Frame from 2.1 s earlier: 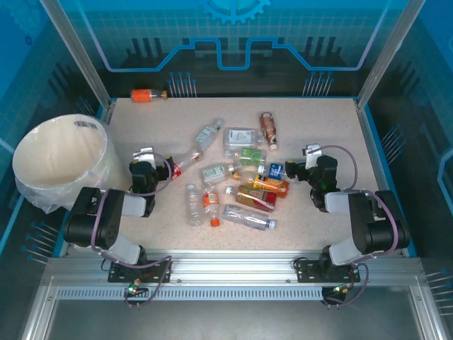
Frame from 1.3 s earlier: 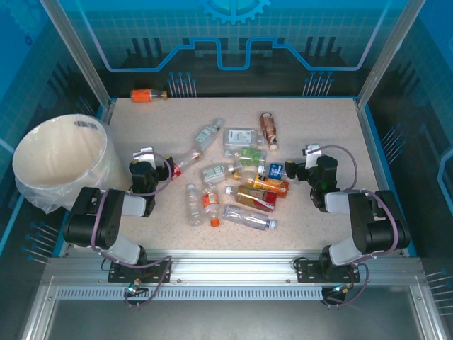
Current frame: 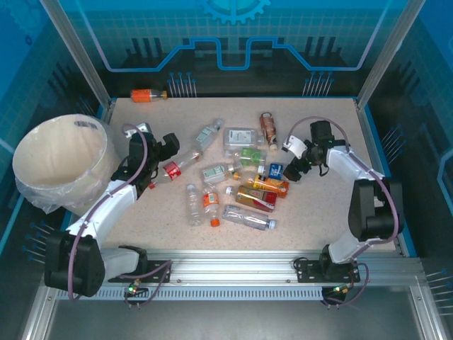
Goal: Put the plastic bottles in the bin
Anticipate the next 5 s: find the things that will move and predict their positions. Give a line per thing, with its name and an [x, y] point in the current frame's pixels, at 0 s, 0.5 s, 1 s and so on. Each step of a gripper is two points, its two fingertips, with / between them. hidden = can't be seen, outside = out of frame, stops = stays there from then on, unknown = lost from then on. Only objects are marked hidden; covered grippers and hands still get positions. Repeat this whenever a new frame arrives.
blue-label water bottle: [280, 172] [279, 169] [278, 167] [279, 157] [270, 149] [252, 144] [242, 142] [223, 139] [160, 130] hidden [86, 142]
left gripper: [178, 146]/[172, 135] [185, 147]/[179, 137] [189, 150]/[184, 140] [199, 152]/[194, 141] [218, 151]/[212, 141] [239, 149]/[232, 140] [246, 145]/[236, 137] [233, 140]/[224, 132] [175, 130]/[165, 119] [107, 136]/[93, 122] [93, 139]/[80, 126]
right gripper: [287, 177]/[290, 164] [287, 181]/[290, 161] [288, 177]/[288, 159] [289, 170]/[291, 154] [275, 165]/[284, 150] [250, 162]/[270, 149] [239, 161]/[257, 149] [239, 161]/[259, 147] [251, 156]/[275, 140] [265, 153]/[291, 140] [269, 152]/[296, 142]

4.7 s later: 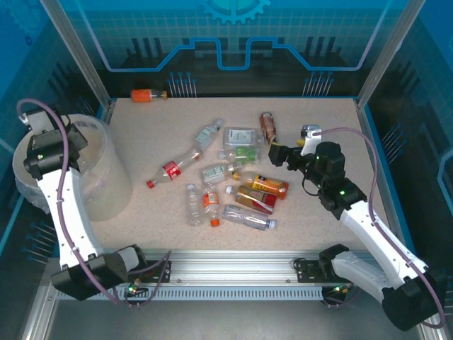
blue-label water bottle: hidden [86, 142] [91, 145] [95, 147] hidden hidden hidden hidden hidden hidden hidden
orange bottle with yellow cap: [263, 183] [263, 183] [263, 183] [263, 183] [265, 181] [266, 180] [268, 179] [270, 178] [273, 169] [263, 149] [249, 141]
left gripper: [85, 142]/[70, 127] [99, 136]/[86, 125] [102, 134]/[86, 124] [108, 132]/[90, 122] [122, 131]/[107, 119] [136, 130]/[125, 116] [151, 128]/[142, 112] [168, 124]/[162, 108] [192, 123]/[185, 108] [219, 130]/[209, 117] [236, 134]/[226, 125]
right gripper: [271, 152]/[298, 142] [268, 152]/[294, 142] [266, 158]/[290, 149] [265, 164]/[286, 156] [266, 172]/[282, 161] [266, 180]/[278, 166] [267, 188]/[276, 172] [272, 192]/[281, 177] [274, 185]/[284, 171] [260, 169]/[276, 158] [244, 163]/[261, 153]

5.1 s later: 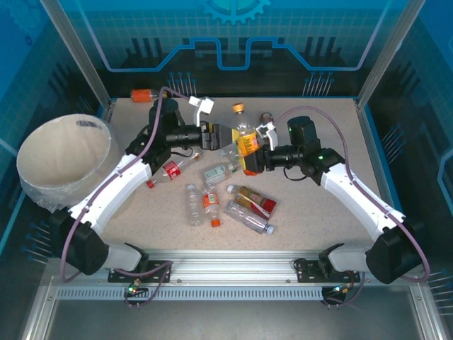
orange bottle with yellow cap: [246, 140] [240, 139] [233, 138] [216, 135] [174, 131] [116, 129] [100, 133] [94, 137] [89, 142] stops
left gripper: [239, 135]/[229, 126] [243, 134]/[232, 125] [244, 132]/[232, 124] [226, 129]/[214, 122] [187, 128]/[175, 118] [130, 126]/[116, 110] [112, 128]/[98, 111] [105, 129]/[91, 113] [97, 131]/[84, 116] [93, 125]/[75, 111] [114, 123]/[98, 109]
right gripper: [241, 163]/[258, 152] [233, 162]/[253, 151] [229, 161]/[250, 148] [238, 158]/[258, 142] [253, 153]/[274, 140] [256, 149]/[277, 140] [258, 150]/[278, 143] [260, 153]/[279, 146] [262, 155]/[280, 150] [266, 160]/[283, 155] [263, 180]/[277, 170]

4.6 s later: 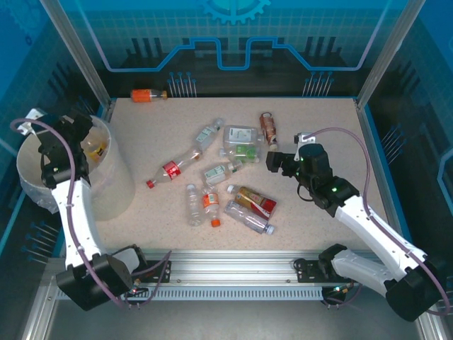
red and gold tea bottle: [253, 201] [253, 201] [253, 201] [253, 196] [255, 190] [254, 190] [253, 181] [245, 160] [231, 145] [227, 141] [226, 141]
left gripper: [92, 123]/[74, 110] [119, 123]/[104, 109] [146, 122]/[134, 107] [159, 124]/[148, 109] [162, 126]/[152, 111] [168, 127]/[159, 113] [186, 130]/[179, 117] [217, 133]/[208, 121] [234, 137]/[221, 128] stops
right gripper: [267, 161]/[284, 156] [262, 184]/[276, 173] [256, 207]/[267, 191] [253, 208]/[264, 191] [255, 200]/[267, 184] [252, 204]/[265, 187] [252, 198]/[265, 183] [243, 181]/[260, 169] [227, 167]/[247, 156] [222, 163]/[243, 153] [220, 164]/[244, 151]

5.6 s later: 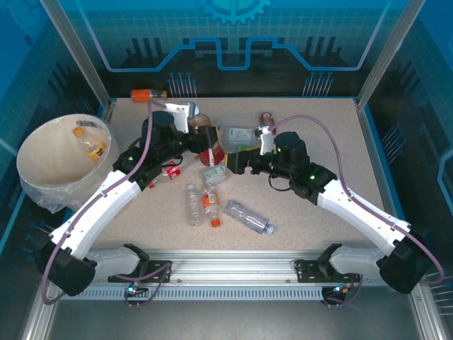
red and gold tea bottle: [205, 137] [181, 128] hidden hidden hidden [81, 166] hidden hidden [82, 179] stops
left gripper: [218, 134]/[205, 127] [160, 125]/[144, 117] [69, 124]/[52, 115] [67, 132]/[49, 122] [65, 141]/[47, 129] [81, 132]/[59, 120] [152, 129]/[144, 113] [187, 145]/[178, 129] [206, 161]/[192, 146] [204, 162]/[189, 146] [201, 164]/[188, 150]
right gripper: [225, 161]/[248, 149] [229, 160]/[250, 148] [230, 157]/[251, 147] [230, 159]/[251, 149] [229, 161]/[251, 150] [239, 168]/[257, 159] [247, 173]/[263, 165] [255, 178]/[270, 169] [262, 183]/[277, 174] [267, 187]/[281, 179] [268, 190]/[282, 181]

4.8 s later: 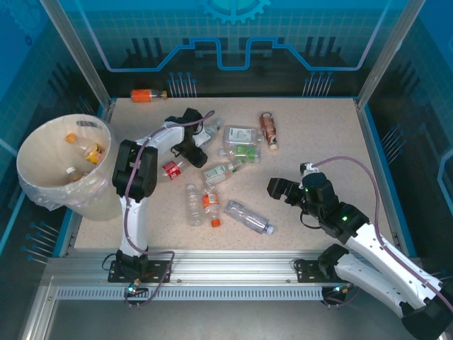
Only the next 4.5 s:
clear cola bottle with red label: [176, 167] [175, 169] [172, 159] [173, 143] [140, 143] [107, 144] [74, 144] [74, 136] [80, 137] hidden
left gripper: [202, 164]/[188, 148] [198, 165]/[187, 152] [193, 150]/[177, 140] [190, 126]/[171, 120] [150, 125]/[132, 120] [111, 123]/[93, 120] [71, 122]/[54, 120] [69, 110]/[53, 119] [77, 113]/[59, 122] [86, 112]/[59, 121]
right gripper: [268, 189]/[282, 181] [267, 191]/[281, 182] [259, 185]/[277, 177] [255, 180]/[277, 170] [253, 179]/[275, 169] stops

